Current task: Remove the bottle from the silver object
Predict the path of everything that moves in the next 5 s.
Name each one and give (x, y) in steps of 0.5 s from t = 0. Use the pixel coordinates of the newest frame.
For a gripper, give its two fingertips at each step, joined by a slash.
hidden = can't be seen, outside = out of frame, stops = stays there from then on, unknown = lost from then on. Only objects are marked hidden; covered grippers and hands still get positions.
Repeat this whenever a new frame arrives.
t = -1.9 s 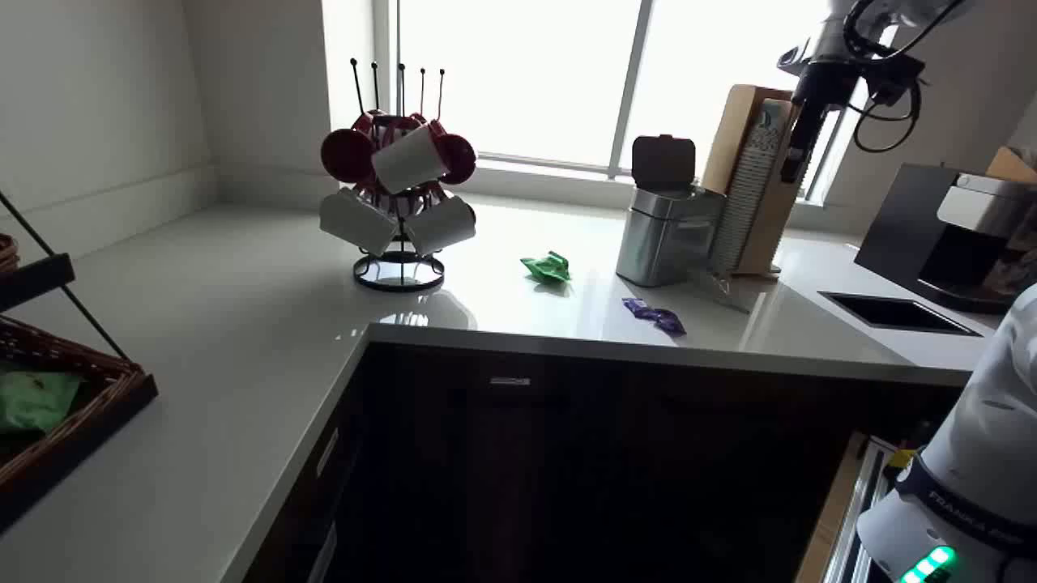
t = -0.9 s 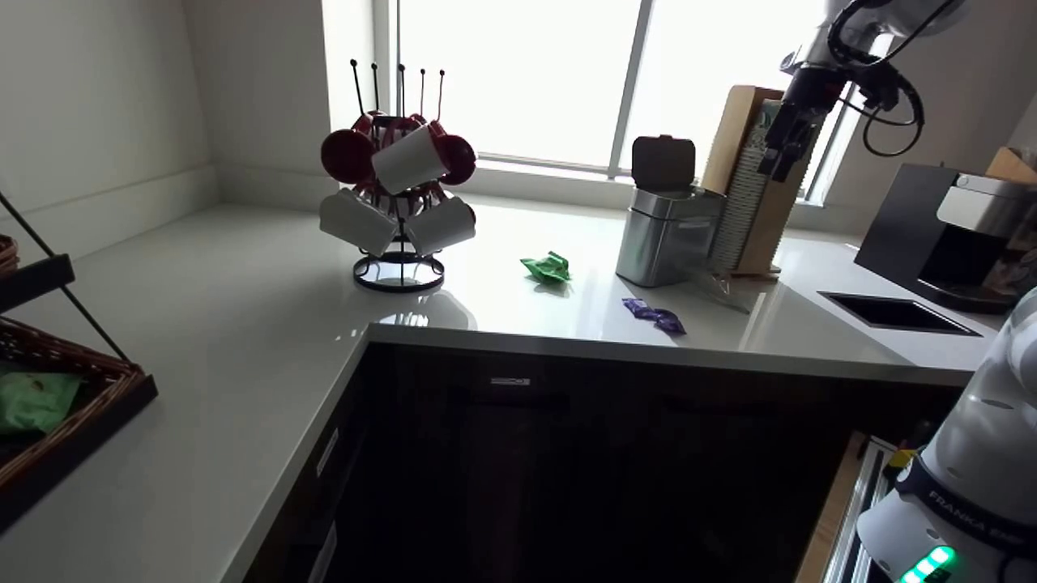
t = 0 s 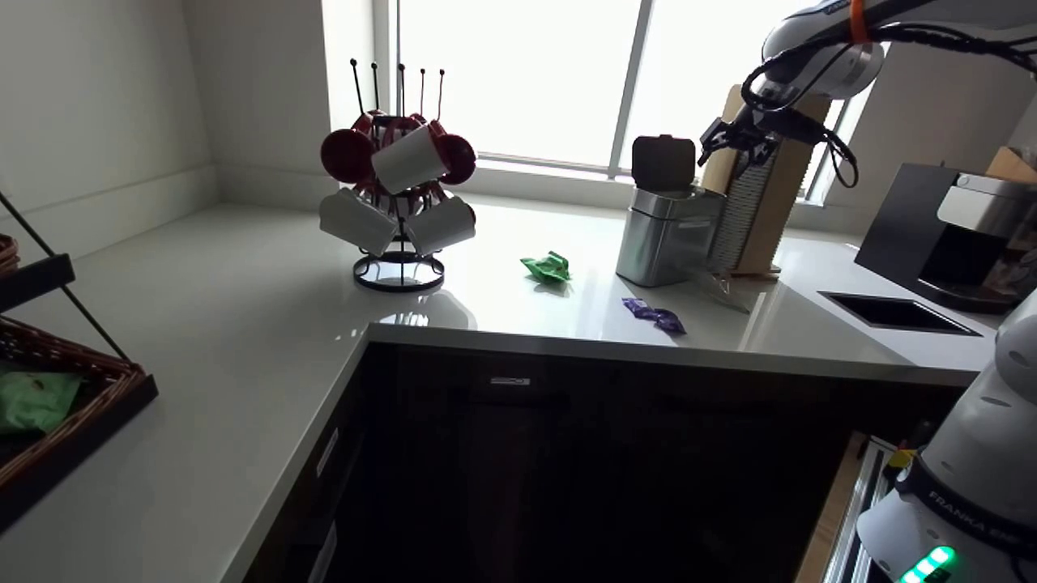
gripper: (734, 177)/(701, 167) (728, 182)/(695, 173) (719, 182)/(687, 176) (716, 190)/(684, 186) (713, 191)/(682, 188) (710, 195)/(679, 192) (706, 199)/(678, 197) (700, 202)/(679, 200) (689, 201)/(687, 201) (686, 198)/(686, 198) (699, 194)/(684, 192)

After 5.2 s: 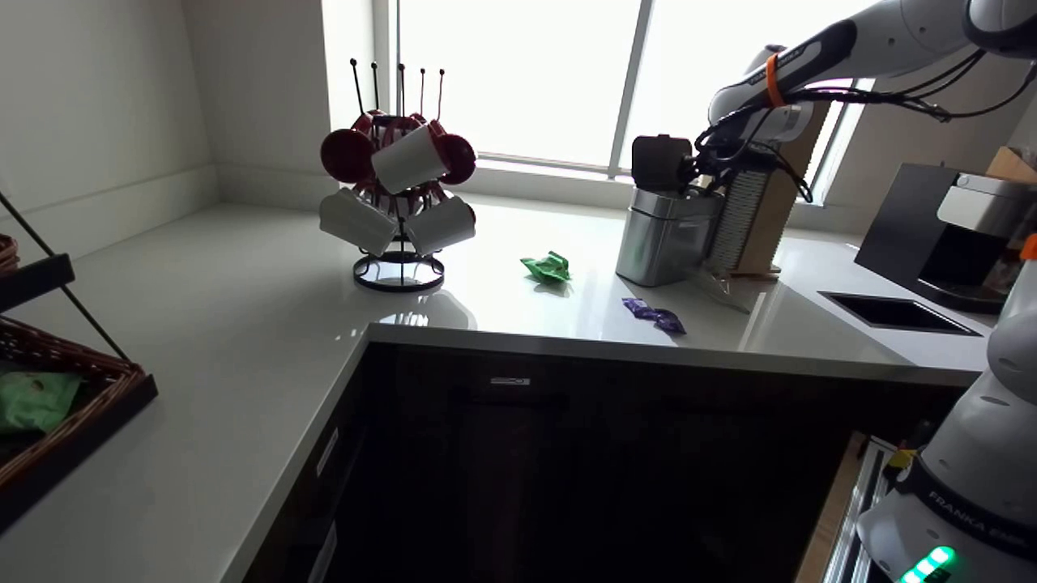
clear plastic bottle: (682, 225) (682, 225) (682, 225) (682, 225) hidden hidden hidden hidden (698, 160) (713, 171) (734, 206)
gripper: (704, 196)/(681, 193) (709, 203)/(677, 199) (707, 204)/(675, 200) (706, 207)/(673, 206) (698, 211)/(679, 211) (692, 213)/(683, 213) (692, 195)/(688, 195) (697, 163)/(693, 162) (706, 136)/(702, 135) (731, 136)/(727, 135) (750, 182)/(745, 180)

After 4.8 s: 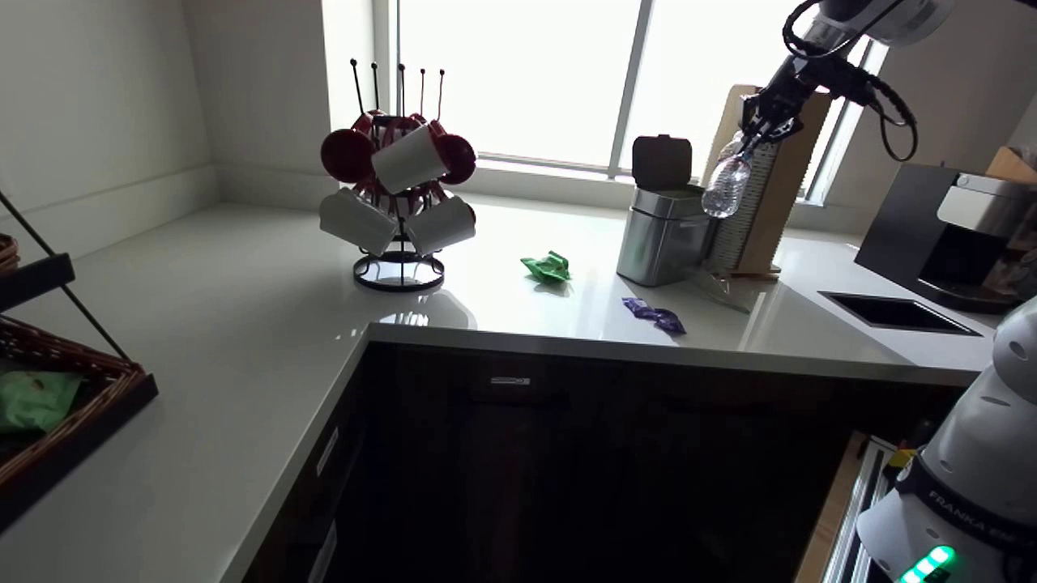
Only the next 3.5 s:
clear plastic bottle: (728, 181) (744, 244) (747, 285) (750, 306) (758, 311) (766, 314) stops
gripper: (744, 158)/(739, 156) (757, 223)/(752, 221) (759, 265)/(753, 263) (761, 282)/(748, 280) (777, 284)/(738, 277) (781, 272)/(736, 263) (796, 248)/(753, 237) (836, 235)/(793, 222)

